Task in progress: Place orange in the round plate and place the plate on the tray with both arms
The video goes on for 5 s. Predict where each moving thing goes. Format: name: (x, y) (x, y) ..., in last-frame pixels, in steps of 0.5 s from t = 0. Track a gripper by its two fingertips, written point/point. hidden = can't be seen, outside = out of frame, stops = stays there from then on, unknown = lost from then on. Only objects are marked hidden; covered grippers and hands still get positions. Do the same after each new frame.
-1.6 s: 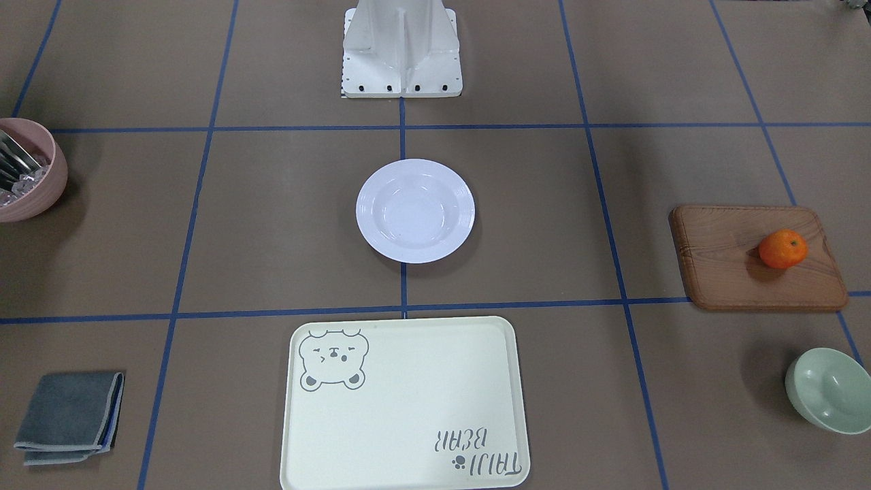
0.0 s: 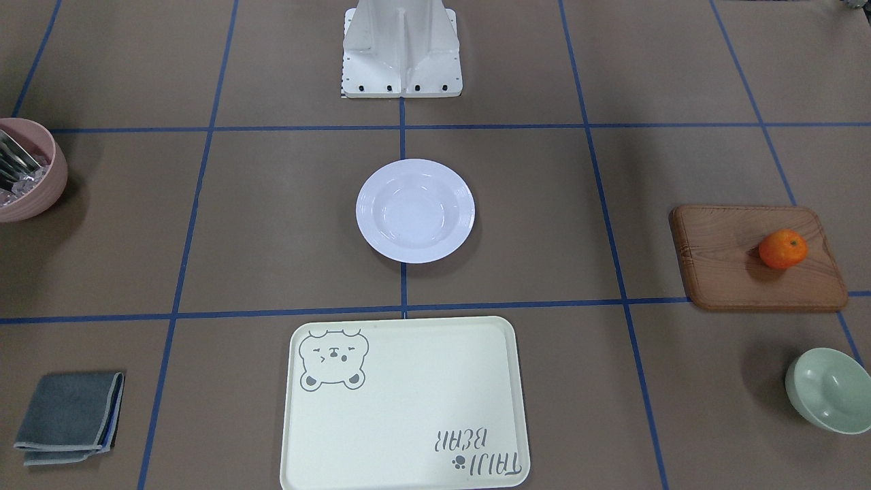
orange: (783, 249) (783, 249) (783, 249) (783, 249) (783, 249) (783, 249) (783, 249) (783, 249) (761, 256) (737, 264) (713, 272)
robot's left gripper: outside outside outside/(835, 210) (841, 224)/(796, 225) (823, 235)/(778, 235) (812, 244)/(767, 243) (809, 247)/(765, 247) (808, 247)/(764, 247) (805, 249)/(764, 248) (793, 254)/(758, 252) (757, 270)/(717, 270)

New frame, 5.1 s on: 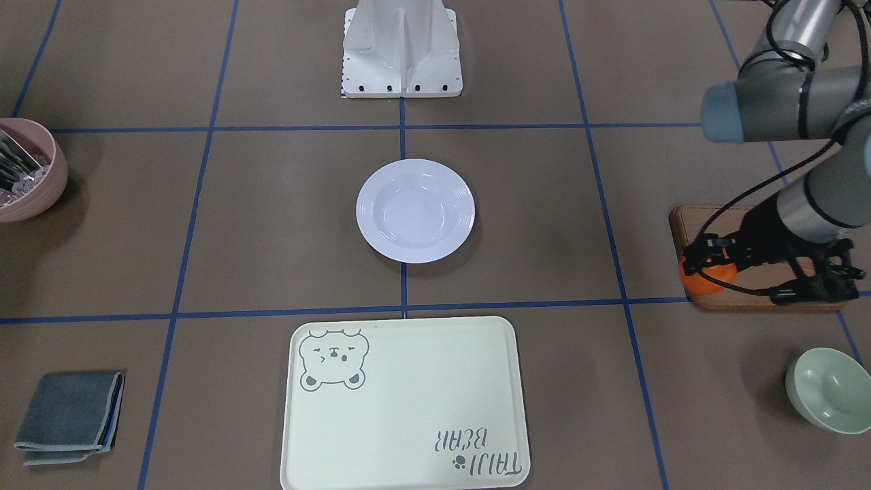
orange: (708, 274) (578, 239) (450, 206) (439, 206) (429, 206) (418, 206) stops
robot's left gripper: (735, 269)/(694, 270) (560, 224)/(522, 232) (461, 198)/(426, 206) (441, 197)/(408, 203) (439, 196)/(406, 202) (437, 201)/(405, 207) (445, 197)/(399, 202) (527, 221)/(478, 228) (661, 265)/(610, 277) (742, 275)/(685, 285) (794, 279)/(734, 290)
robot's right gripper: outside outside outside outside outside outside outside outside (157, 236)/(104, 244) (285, 219)/(246, 224) (334, 217)/(304, 225)

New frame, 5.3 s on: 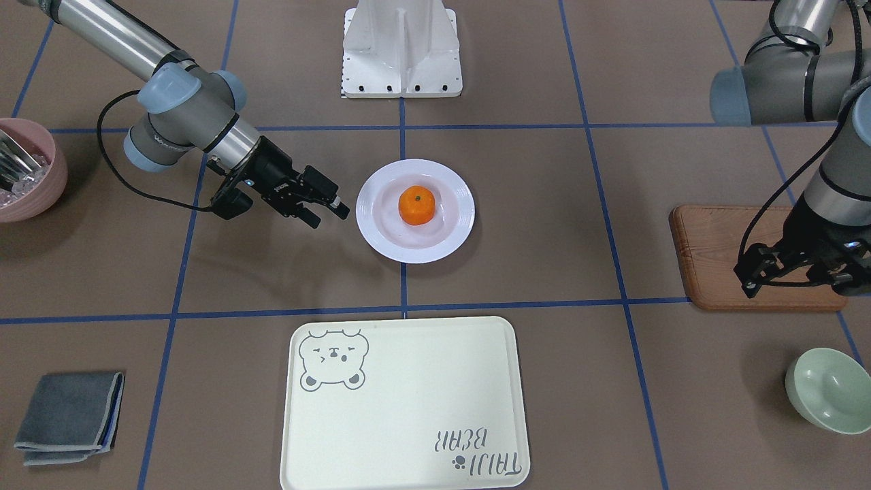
orange: (416, 206) (416, 206) (416, 206) (416, 206) (416, 206) (416, 206) (421, 209) (434, 218) (447, 227) (458, 230) (455, 271)
white round plate: (415, 211) (415, 211) (415, 211) (415, 211) (415, 211) (415, 211) (418, 212) (426, 213) (435, 215) (445, 216) (444, 254)
robot's right gripper: (345, 214)/(319, 222) (363, 206)/(339, 214) (376, 205)/(351, 213) (383, 203)/(359, 210) (391, 199)/(368, 207) (394, 200)/(370, 208) (397, 202)/(373, 209) (398, 206)/(382, 210) (399, 209)/(396, 210) (407, 209)/(405, 209) (404, 227)/(402, 227)

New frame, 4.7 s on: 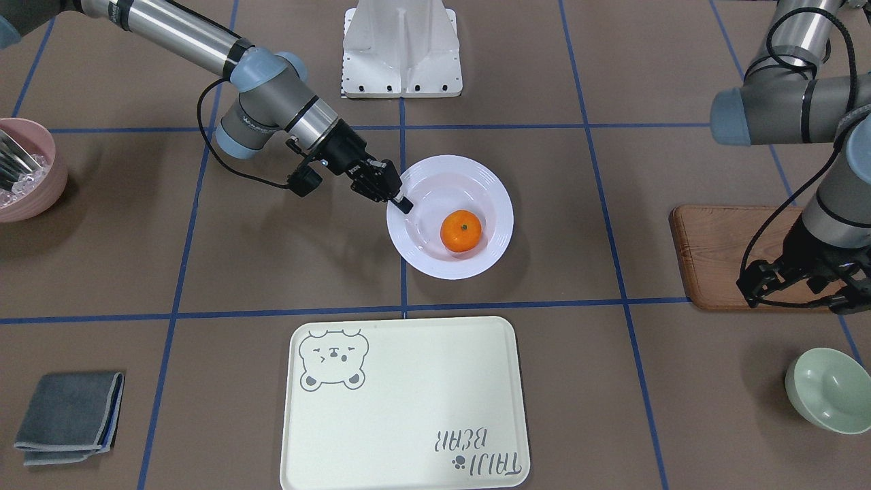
orange: (461, 231) (451, 294) (440, 356) (409, 411) (396, 429) (400, 422) (405, 415) stops
white round plate: (449, 216) (441, 276) (434, 336) (406, 390) (394, 408) (398, 402) (402, 396) stops
robot's left gripper: (810, 289)/(751, 301) (810, 290)/(751, 302) (809, 293)/(750, 306) (807, 300)/(748, 313) (806, 301)/(747, 314) (807, 302)/(747, 315) (807, 302)/(748, 315) (807, 302)/(748, 314) (816, 294)/(755, 302) (869, 273)/(807, 274) outside/(867, 241)
robot's right gripper: (410, 210)/(408, 211) (396, 248)/(394, 248) (383, 321)/(381, 320) (354, 371)/(353, 369) (350, 379)/(348, 377) (363, 369)/(361, 367) (358, 359)/(340, 349) (299, 347)/(257, 333) (149, 303)/(90, 298) outside outside

